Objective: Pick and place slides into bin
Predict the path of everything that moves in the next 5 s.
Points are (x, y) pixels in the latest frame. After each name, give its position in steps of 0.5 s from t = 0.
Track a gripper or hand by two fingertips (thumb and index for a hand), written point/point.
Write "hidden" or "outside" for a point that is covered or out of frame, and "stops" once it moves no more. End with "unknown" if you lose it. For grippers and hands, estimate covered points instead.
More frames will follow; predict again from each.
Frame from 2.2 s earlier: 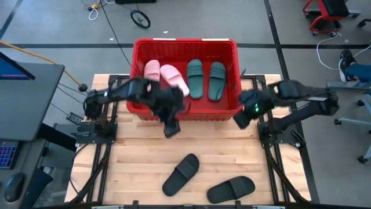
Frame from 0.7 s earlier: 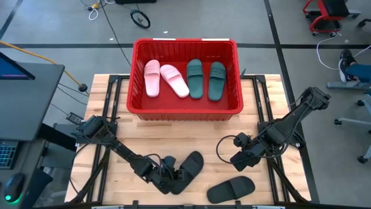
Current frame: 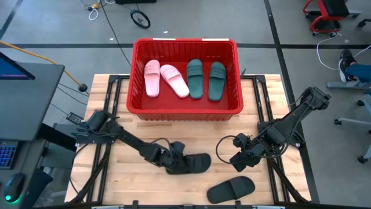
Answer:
black slide sandal: (188, 164) (197, 136) (188, 91) (196, 95) (204, 101) (208, 102) stops
black slide sandal: (231, 190) (231, 190) (231, 190) (231, 190) (231, 190) (231, 190) (231, 190) (231, 190) (230, 190) (222, 194) (215, 176)
robot's left gripper: (191, 160)/(194, 161) (198, 134)/(198, 134) (187, 77)/(187, 77) (204, 95)/(204, 94) (203, 99)/(207, 98) (205, 90)/(207, 88) (204, 83)/(204, 82) (199, 87)/(196, 88) (190, 89)/(186, 91) (188, 88)/(183, 89) (183, 87)/(178, 88)
robot's right gripper: (237, 162)/(239, 160) (235, 158)/(237, 157) (230, 138)/(231, 137) (226, 126)/(227, 125) (228, 134)/(229, 133) (244, 169)/(246, 168) (247, 182)/(249, 181) (245, 186)/(250, 182) (240, 191)/(244, 188) (231, 194)/(232, 193) (219, 180)/(219, 180)

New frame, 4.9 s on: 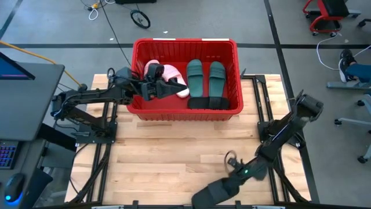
black slide sandal: (216, 193) (211, 111) (187, 88) (170, 97) (167, 102) stops
robot's left gripper: (186, 88)/(181, 89) (170, 79)/(163, 83) (169, 65)/(163, 68) (169, 67)/(164, 71) (170, 67)/(164, 71) (155, 74)/(147, 78) (126, 81)/(125, 85) (131, 91)/(131, 93) (144, 112)/(144, 113) (145, 129)/(144, 130) (123, 131)/(121, 133)
robot's right gripper: (221, 188)/(221, 188) (218, 106)/(218, 106) (186, 86)/(186, 86) (169, 98)/(170, 97) (178, 96)/(181, 93) (220, 90)/(222, 86) (281, 88)/(281, 83) (262, 100)/(263, 95) (243, 111)/(243, 106) (246, 108)/(246, 103) (255, 114)/(253, 109)

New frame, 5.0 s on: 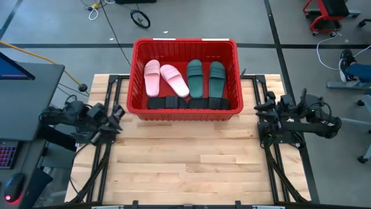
robot's left gripper: (123, 131)/(121, 133) (124, 127)/(123, 129) (125, 128)/(124, 130) (118, 139)/(116, 141) (118, 151)/(116, 152) (128, 150)/(126, 152) stops
robot's right gripper: (255, 114)/(253, 109) (258, 114)/(255, 108) (249, 119)/(245, 114) (249, 118)/(246, 113) (249, 118)/(246, 113) (247, 117)/(246, 110) stops

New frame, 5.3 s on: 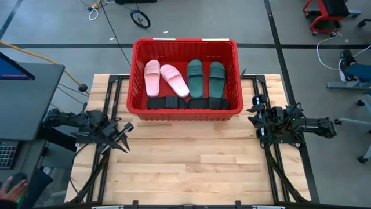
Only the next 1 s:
human hand: (1, 187)/(12, 177) (0, 191)/(4, 181) (1, 191)/(10, 182)

